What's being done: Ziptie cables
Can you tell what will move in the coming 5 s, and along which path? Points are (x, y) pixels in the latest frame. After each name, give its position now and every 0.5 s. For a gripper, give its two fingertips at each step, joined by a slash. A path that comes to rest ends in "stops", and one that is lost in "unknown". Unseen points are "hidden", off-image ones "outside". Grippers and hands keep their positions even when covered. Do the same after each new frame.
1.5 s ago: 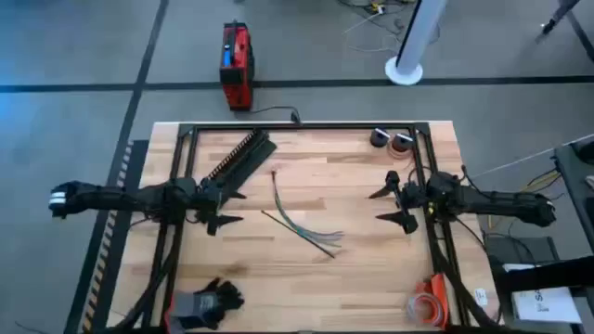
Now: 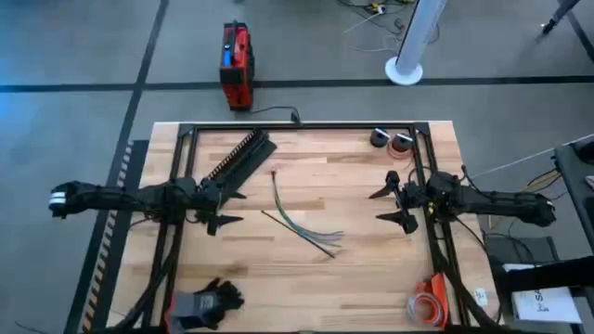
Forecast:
left gripper: (247, 198)/(244, 219) (247, 198)/(244, 219) (247, 198)/(244, 219) (247, 198)/(244, 219) (244, 192)/(243, 213) (241, 186)/(242, 208) (239, 181)/(240, 202) (227, 173)/(234, 196) (229, 164)/(235, 189) (229, 152)/(235, 178) (228, 139)/(234, 167)
right gripper: (368, 198)/(375, 217) (368, 198)/(375, 217) (368, 198)/(375, 217) (368, 198)/(375, 217) (374, 190)/(380, 211) (380, 182)/(385, 205) (385, 174)/(391, 199) (358, 166)/(356, 185) (315, 167)/(310, 181) (296, 171)/(290, 184) (284, 175)/(276, 189)

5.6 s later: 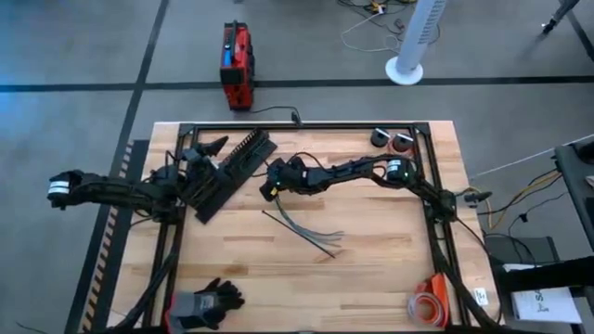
bundle of coloured cables: (296, 223) (298, 223) (316, 225) (339, 225) (346, 228) stops
black zip tie: (298, 234) (298, 235) (297, 238) (296, 238) (295, 239) (292, 243) (289, 247) stops
left gripper: (228, 136)/(234, 165) (231, 139)/(236, 167) (239, 149)/(243, 176) (263, 183)/(266, 204) (263, 194)/(265, 209) (262, 199)/(264, 210) (262, 203)/(263, 211) (262, 207)/(263, 212) stops
right gripper: (283, 184)/(274, 194) (283, 188)/(279, 192) (302, 193)/(300, 197) (318, 191)/(317, 194) (333, 197)/(333, 201) (335, 200)/(334, 204) (337, 204)/(336, 207) (337, 206)/(336, 210) (333, 208)/(333, 211) stops

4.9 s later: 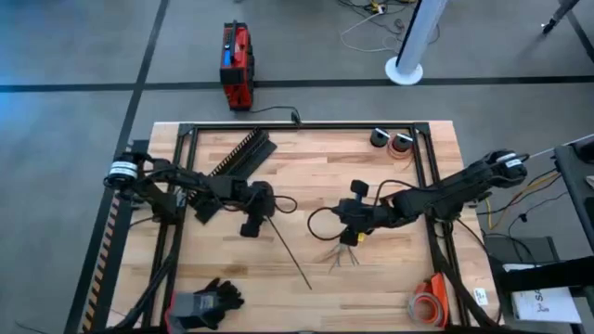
bundle of coloured cables: (346, 232) (346, 232) (346, 232) (349, 223) (350, 222) (351, 216) (359, 177) (348, 168) (332, 167) (315, 161) (313, 166)
black zip tie: (288, 250) (289, 250) (306, 229) (306, 221) stops
left gripper: (264, 210)/(265, 214) (264, 211)/(265, 215) (263, 214)/(263, 218) (263, 213)/(263, 216) (263, 209)/(264, 219) (266, 208)/(267, 219) (269, 207)/(270, 217) (271, 206)/(272, 215) (273, 206)/(274, 213) (276, 199)/(277, 205) (284, 195)/(285, 202)
right gripper: (331, 209)/(331, 212) (329, 209)/(329, 212) (328, 208)/(328, 211) (329, 192)/(329, 196) (329, 195)/(329, 199) (327, 194)/(327, 197) (321, 156)/(321, 160) (309, 149)/(309, 152) (296, 150)/(295, 153) (284, 134)/(284, 137) (290, 140)/(290, 144)

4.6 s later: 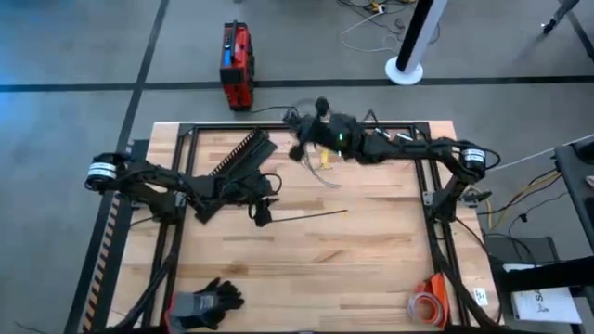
bundle of coloured cables: (310, 156) (314, 169) (317, 182) (321, 195) (325, 200) stops
left gripper: (278, 193)/(279, 199) (286, 196)/(286, 202) (293, 199)/(293, 205) (300, 201)/(300, 208) (309, 200)/(310, 208) (309, 198)/(310, 204) (276, 201)/(277, 208) (271, 188)/(272, 196) (273, 189)/(274, 197) (275, 189)/(276, 196) (277, 187)/(278, 194)
right gripper: (284, 118)/(283, 122) (292, 146)/(291, 150) (300, 174)/(299, 178) (308, 202)/(307, 206) (314, 204)/(317, 210) (317, 201)/(322, 208) (317, 193)/(320, 201) (314, 185)/(320, 190) (321, 179)/(326, 184) (325, 180)/(329, 186) (327, 192)/(330, 198)

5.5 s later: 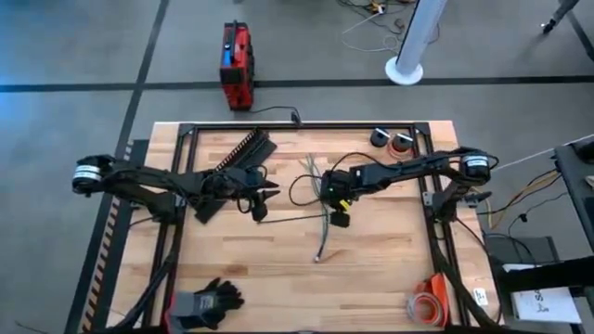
bundle of coloured cables: (323, 202) (323, 202) (324, 202) (331, 191) (340, 176) (340, 176) (339, 177) (333, 178) (327, 179) stops
black zip tie: (300, 218) (300, 216) (301, 213) (306, 201) (309, 187) stops
left gripper: (279, 186)/(280, 192) (286, 188)/(287, 195) (291, 190)/(292, 197) (290, 191)/(291, 198) (290, 191)/(291, 198) (290, 191)/(291, 198) (290, 191)/(291, 198) (290, 191)/(291, 198) (290, 191)/(291, 198) (288, 190)/(289, 197) (277, 190)/(278, 198)
right gripper: (329, 204)/(331, 209) (333, 207)/(334, 211) (336, 206)/(337, 210) (340, 188)/(342, 191) (346, 174)/(349, 178) (347, 174)/(352, 179) (344, 182)/(348, 187) (338, 184)/(341, 189) (331, 186)/(334, 190) (327, 185)/(328, 190) (314, 184)/(313, 191)

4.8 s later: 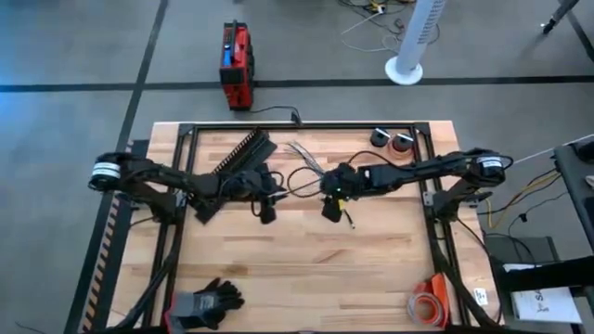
left gripper: (286, 189)/(287, 197) (264, 192)/(265, 199) (263, 193)/(264, 200) (263, 193)/(264, 200) (265, 193)/(266, 200) (269, 196)/(270, 202) (283, 196)/(284, 204) (294, 193)/(295, 201) stops
right gripper: (324, 182)/(323, 189) (300, 186)/(298, 194) (286, 189)/(285, 197) (285, 191)/(284, 197) (282, 192)/(282, 197) (275, 193)/(275, 196) (280, 191)/(280, 194) stops

